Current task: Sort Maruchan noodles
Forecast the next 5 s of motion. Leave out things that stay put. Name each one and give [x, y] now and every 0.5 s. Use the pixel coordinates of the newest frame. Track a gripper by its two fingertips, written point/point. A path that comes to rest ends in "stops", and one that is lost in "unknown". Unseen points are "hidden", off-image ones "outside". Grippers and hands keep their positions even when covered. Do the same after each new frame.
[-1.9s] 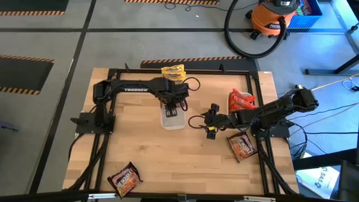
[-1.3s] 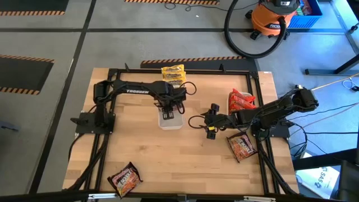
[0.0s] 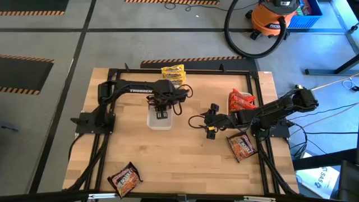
dark Maruchan noodle packet: [159, 104] [161, 105] [162, 105] [162, 107] [160, 116] stops
robot's left gripper: [157, 103]/[158, 108] [160, 104]/[161, 108] [160, 103]/[160, 110] [161, 95]/[161, 102] [162, 97]/[162, 104] [154, 111]/[155, 119] [155, 118]/[155, 125] stops
robot's right gripper: [199, 125]/[200, 116] [199, 125]/[200, 116] [199, 125]/[200, 116] [199, 125]/[200, 116] [198, 125]/[200, 116] [192, 125]/[193, 115] [177, 124]/[176, 115] [173, 122]/[172, 117] [170, 122]/[170, 119] [169, 123]/[169, 122] [168, 116]/[168, 116]

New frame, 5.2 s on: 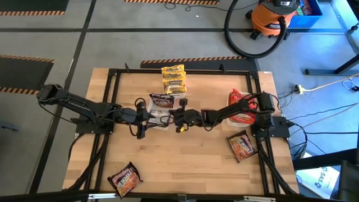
dark Maruchan noodle packet: [159, 117] [159, 117] [159, 116] [159, 116] [159, 114] [159, 112] [159, 109] [158, 108] [158, 106] stops
robot's left gripper: [156, 118]/[156, 126] [155, 119]/[155, 127] [154, 118]/[155, 126] [155, 118]/[155, 126] [155, 118]/[155, 126] [155, 118]/[155, 126] [155, 118]/[155, 126] [156, 114]/[157, 121] [155, 110]/[157, 116] [156, 101]/[159, 107] [156, 98]/[159, 104]
robot's right gripper: [169, 113]/[169, 113] [166, 123]/[166, 117] [165, 123]/[165, 117] [163, 124]/[164, 117] [164, 125]/[165, 119] [166, 120]/[166, 119] [165, 109]/[165, 109] [165, 105]/[165, 105] [165, 105]/[165, 105] [166, 102]/[166, 102] [165, 109]/[165, 109]

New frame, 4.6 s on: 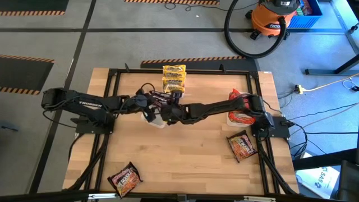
dark Maruchan noodle packet: [242, 146] [242, 146] [242, 146] [242, 146] [242, 146] [242, 146] [242, 146] [242, 146] [240, 147] [228, 147] [207, 143]
robot's left gripper: [156, 100]/[159, 107] [156, 98]/[159, 104] [157, 95]/[161, 101] [158, 96]/[162, 102] [159, 109]/[161, 116] [164, 124]/[164, 131] [164, 125]/[164, 133] stops
robot's right gripper: [168, 100]/[168, 100] [164, 108]/[164, 108] [161, 110]/[161, 110] [165, 103]/[165, 103] [173, 114]/[173, 114] [212, 136]/[212, 136] [236, 145]/[236, 145] [238, 147]/[241, 145] [239, 150]/[247, 142] [230, 150]/[236, 143] [207, 144]/[210, 137]

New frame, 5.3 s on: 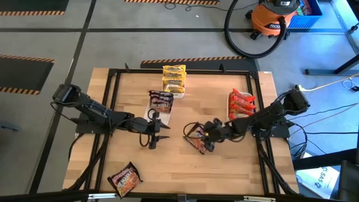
dark Maruchan noodle packet: [199, 139] [199, 139] [200, 139] [201, 139] [201, 139] [200, 140] [199, 140] [198, 140] [198, 140] [194, 139] [186, 134]
robot's left gripper: [170, 129]/[169, 137] [183, 136]/[182, 143] [191, 136]/[190, 144] [190, 133]/[189, 140] [190, 133]/[189, 140] [190, 133]/[189, 140] [190, 133]/[189, 140] [191, 130]/[191, 137] [188, 132]/[188, 139] [172, 131]/[172, 139] [148, 127]/[148, 134]
robot's right gripper: [201, 140]/[205, 133] [208, 134]/[212, 127] [205, 133]/[209, 126] [204, 135]/[208, 129] [206, 135]/[209, 130] [204, 137]/[207, 133] [199, 140]/[200, 135] [197, 141]/[198, 136] [197, 139]/[197, 137] [195, 141]/[195, 138] [188, 135]/[188, 132]

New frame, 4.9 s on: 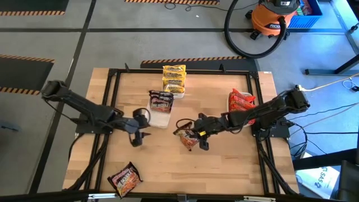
white plastic container: [159, 112] [159, 112] [159, 112] [165, 113] stops
dark Maruchan noodle packet: [161, 105] [161, 105] [161, 105] [166, 107] [168, 107] stops
dark Maruchan noodle packet: [188, 136] [179, 122] [169, 109] [170, 107] [170, 107] [169, 109] [169, 112] [169, 114] stops
robot's left gripper: [152, 126]/[152, 134] [136, 112]/[140, 118] [143, 104]/[146, 110] [151, 107]/[153, 113] [153, 108]/[156, 115] [154, 108]/[156, 115] [154, 108]/[157, 115] [155, 109]/[157, 115] [155, 109]/[157, 115] [151, 116]/[152, 123] [136, 144]/[137, 149]
robot's right gripper: [190, 137]/[190, 134] [183, 124]/[183, 121] [174, 111]/[175, 107] [168, 107]/[167, 104] [170, 109]/[169, 106] [172, 111]/[170, 108] [170, 113]/[169, 110] [169, 114]/[166, 107] [172, 118]/[169, 110] [199, 130]/[198, 122] [202, 140]/[202, 132]

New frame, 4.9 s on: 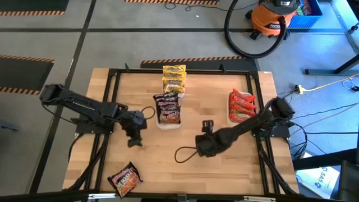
dark Maruchan noodle packet: [125, 180] [125, 180] [125, 180] [125, 180] [126, 180] [128, 178] [139, 172] [152, 162] [163, 143] [172, 121] [171, 111]
robot's left gripper: [144, 139]/[144, 145] [122, 153]/[124, 159] [121, 160]/[122, 167] [119, 167]/[121, 173] [122, 171]/[123, 177] [126, 172]/[127, 175] [136, 170]/[136, 170] [150, 158]/[150, 158] [159, 144]/[159, 144] [166, 119]/[166, 119] [164, 109]/[164, 109]
robot's right gripper: [202, 140]/[202, 131] [200, 144]/[200, 136] [199, 145]/[199, 136] [197, 144]/[197, 135] stops

